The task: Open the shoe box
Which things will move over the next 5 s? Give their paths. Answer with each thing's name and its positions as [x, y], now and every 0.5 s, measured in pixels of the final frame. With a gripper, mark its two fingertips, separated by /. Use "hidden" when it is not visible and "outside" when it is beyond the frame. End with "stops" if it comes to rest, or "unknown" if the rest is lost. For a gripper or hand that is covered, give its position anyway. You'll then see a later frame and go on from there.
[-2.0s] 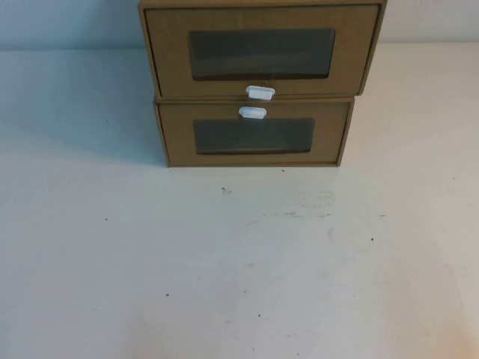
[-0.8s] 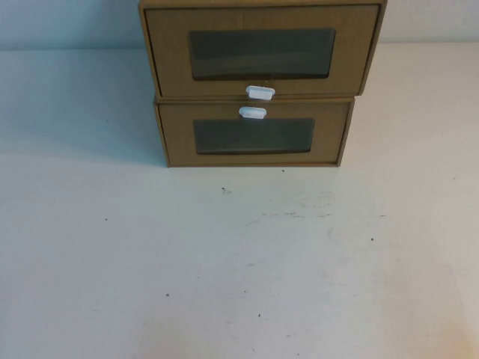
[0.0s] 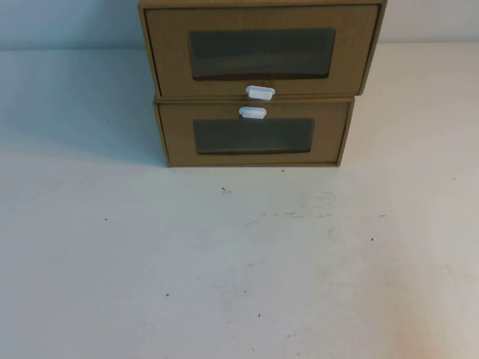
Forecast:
brown cardboard shoe box drawer with window and white handle: [262, 52] [262, 52] [262, 52] [263, 53] [265, 61] [264, 55] [264, 58] [264, 55] [265, 57] [266, 63] [266, 63]
right gripper: outside outside outside outside [366, 55]/[370, 66] [312, 54]/[316, 65] [274, 68]/[287, 73] [264, 107]/[284, 105] [263, 98]/[283, 98] [267, 96]/[284, 97] [261, 97]/[278, 99]

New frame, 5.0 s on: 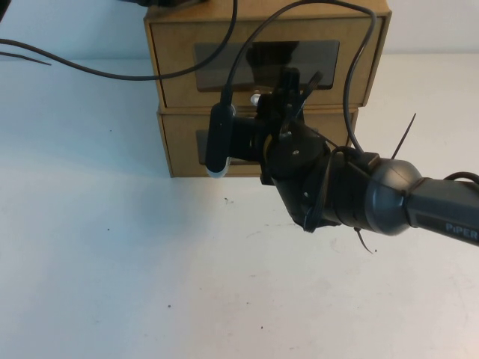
brown cardboard shoe box drawer with window and white handle: [266, 63] [266, 63] [266, 63] [266, 63] [266, 61] [266, 61] [268, 72] [270, 83] [272, 93] [269, 97] [267, 102]
left gripper: [204, 0]/[208, 1] [204, 0]/[208, 1] [205, 0]/[209, 1] [207, 0]/[211, 1] [228, 0]/[232, 2] [234, 0]/[238, 2] [223, 0]/[228, 2] [213, 0]/[217, 1] [202, 0]/[207, 1] stops
right gripper: [261, 97]/[278, 99] [260, 96]/[277, 98] [260, 95]/[276, 97] [260, 95]/[274, 96] [260, 94]/[272, 96] [260, 95]/[272, 96] [262, 123]/[274, 125] [265, 152]/[277, 153] [268, 180]/[280, 182] [263, 190]/[275, 191] [260, 198]/[272, 200]

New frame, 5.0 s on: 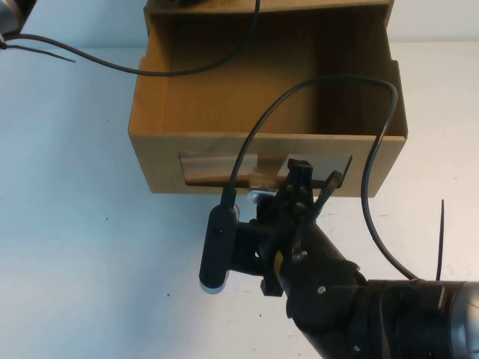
left gripper: [202, 0]/[207, 1] outside outside outside outside outside outside outside outside outside [15, 331]/[25, 334]
right gripper: [260, 198]/[272, 200] [251, 182]/[262, 184] [243, 166]/[252, 169] [309, 154]/[311, 161] [374, 154]/[369, 165] [358, 196]/[353, 208] [357, 191]/[353, 203] [357, 186]/[353, 198] stops

